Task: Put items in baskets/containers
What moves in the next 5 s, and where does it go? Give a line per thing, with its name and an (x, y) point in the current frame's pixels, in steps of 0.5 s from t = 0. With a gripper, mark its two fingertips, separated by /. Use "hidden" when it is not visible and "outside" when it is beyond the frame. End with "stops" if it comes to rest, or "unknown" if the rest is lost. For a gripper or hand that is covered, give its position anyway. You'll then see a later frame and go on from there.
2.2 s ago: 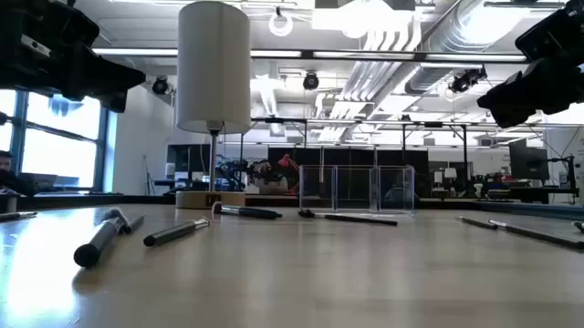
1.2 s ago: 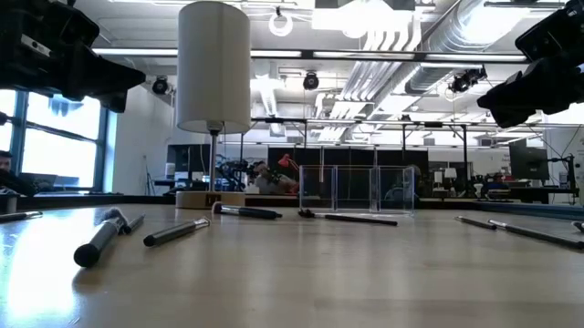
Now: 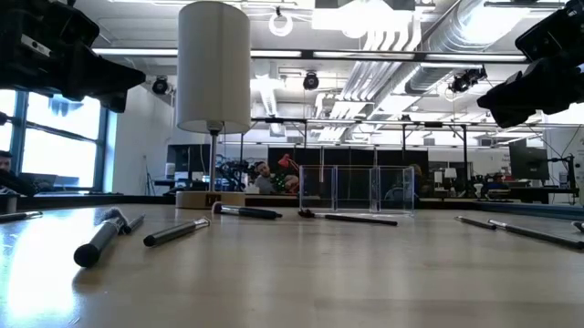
robot's right gripper: (482, 103)/(482, 103) (482, 103)/(482, 103) (478, 90)/(478, 90) (469, 57)/(469, 57) (422, 36)/(422, 36) (465, 101)/(465, 101) (541, 170)/(541, 170) (574, 195)/(576, 195) (570, 216)/outside (581, 237)/outside (528, 201)/(528, 201)

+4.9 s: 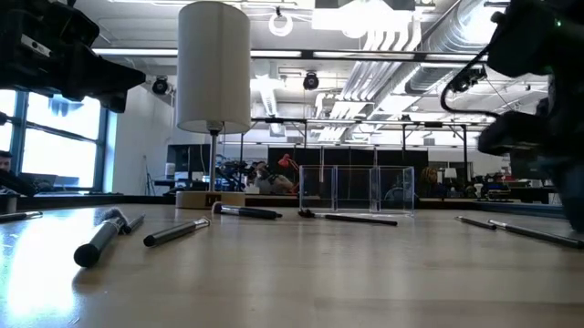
thin black makeup brush: hidden (422, 111) (368, 107) (367, 120) (383, 133) (388, 160) (386, 183) stops
robot's right gripper: (566, 226)/(566, 226) (401, 79)/(401, 79) (358, 75)/(358, 75) (362, 89)/(362, 89) (376, 101)/(376, 101) (377, 126)/(377, 126) (379, 98)/(383, 103) (422, 85)/(428, 89) (456, 146)/(469, 146) (459, 206)/(474, 207) (454, 215)/(465, 216)

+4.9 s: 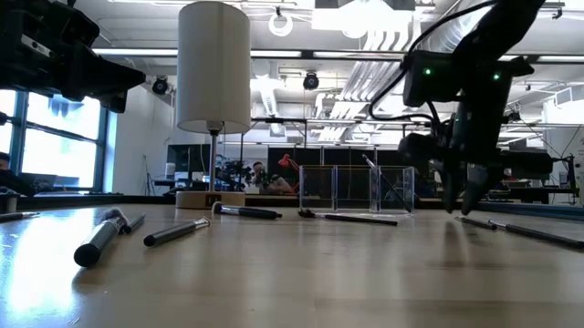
thin black makeup brush: (476, 222) (475, 222) (481, 210) (396, 115) (381, 126) (374, 151) (382, 176) (384, 180) stops
long black makeup brush: (538, 234) (537, 234) (552, 235) (579, 241) (561, 236) (571, 237) (575, 238) stops
robot's left gripper: (140, 81)/(140, 81) (140, 81)/(140, 81) (140, 81)/(140, 81) (140, 81)/(140, 81) (140, 81)/(140, 81) (140, 81)/(140, 81) (140, 81)/(140, 81) (140, 80)/(140, 80) (143, 76)/(143, 76) (157, 115)/(157, 115) (49, 173)/(51, 173)
robot's right gripper: (453, 213)/(465, 214) (462, 224)/(464, 224) (446, 189)/(446, 189) (383, 77)/(383, 77) (366, 98)/(366, 98) (360, 122)/(361, 122) (357, 96)/(364, 99) (394, 67)/(394, 68) (516, 165)/(516, 165) (500, 162)/(500, 162) (478, 152)/(478, 152)

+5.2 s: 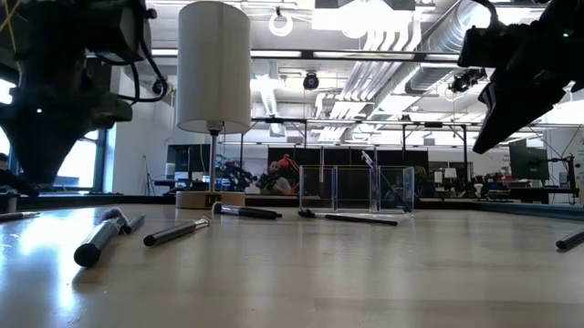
slim black and silver makeup brush: (13, 217) (12, 217) (11, 218) (11, 218) (19, 217) (62, 198) (159, 142) (256, 100) (311, 112) (318, 144) (321, 171)
robot's left gripper: (37, 182)/(46, 182) (22, 206)/(38, 207) (23, 216)/(39, 217) (26, 215)/(43, 216) (41, 216)/(43, 216) (105, 182)/(105, 182) (185, 103)/(185, 103) (286, 47)/(286, 47) (320, 69)/(320, 69) (323, 106)/(323, 106) (324, 104)/(330, 96)
robot's right gripper: (478, 151)/(478, 151) (476, 150)/(476, 150) (473, 148)/(472, 148) (472, 147)/(472, 147) (472, 147)/(472, 147) (470, 146)/(470, 146) (467, 144)/(467, 144) (450, 135)/(450, 135) (438, 134)/(438, 134) (432, 130)/(432, 130) (432, 130)/(433, 130)

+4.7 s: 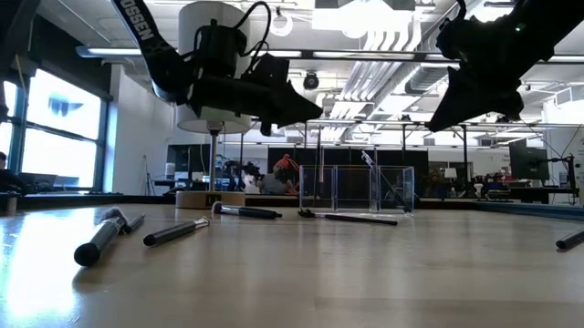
slim black and silver makeup brush: (318, 157) (324, 180) stops
thick black makeup brush: (246, 211) (246, 211) (246, 211) (246, 211) (246, 211) (246, 211) (241, 212) (229, 204) (222, 170) (277, 106) (301, 121)
robot's left gripper: (321, 114)/(322, 111) (319, 88)/(328, 80) (248, 105)/(265, 98) (216, 159)/(236, 157) (198, 201)/(221, 200) (201, 210)/(223, 209) (208, 210)/(211, 210) (207, 206)/(207, 206) (228, 153)/(228, 153) (292, 66)/(292, 66) (313, 92)/(313, 92)
robot's right gripper: (431, 129)/(431, 129) (436, 133)/(436, 133) (437, 133)/(437, 133) (440, 135)/(440, 135) (444, 137)/(444, 137) (447, 138)/(447, 138) (446, 137)/(446, 137) (443, 134)/(443, 134) (443, 134)/(443, 134) (437, 132)/(437, 132) (431, 128)/(431, 128)

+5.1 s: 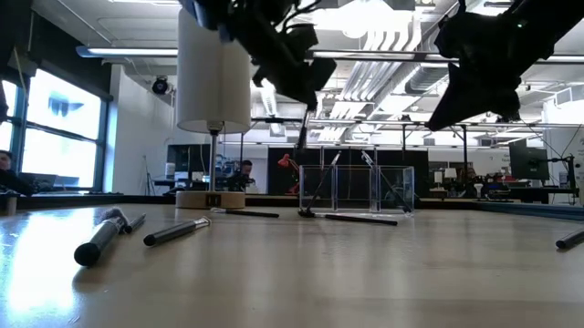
thick black makeup brush: (304, 128) (314, 137) (312, 159) (293, 200) (275, 217) (275, 217) (275, 217) (275, 218) (271, 217) (254, 212) (278, 127)
robot's left gripper: (316, 102)/(316, 102) (324, 107)/(324, 107) (327, 113)/(329, 114) (327, 110)/(331, 111) (302, 92)/(306, 93) (264, 122)/(270, 120) (273, 170)/(281, 168) (268, 202)/(284, 199) (270, 225)/(288, 222) (275, 221)/(276, 220) (308, 84)/(308, 84)
robot's right gripper: (431, 128)/(431, 128) (427, 125)/(428, 125) (427, 125)/(427, 125) (428, 126)/(428, 126) (429, 126)/(429, 127) (437, 132)/(437, 132) (440, 133)/(440, 133) stops

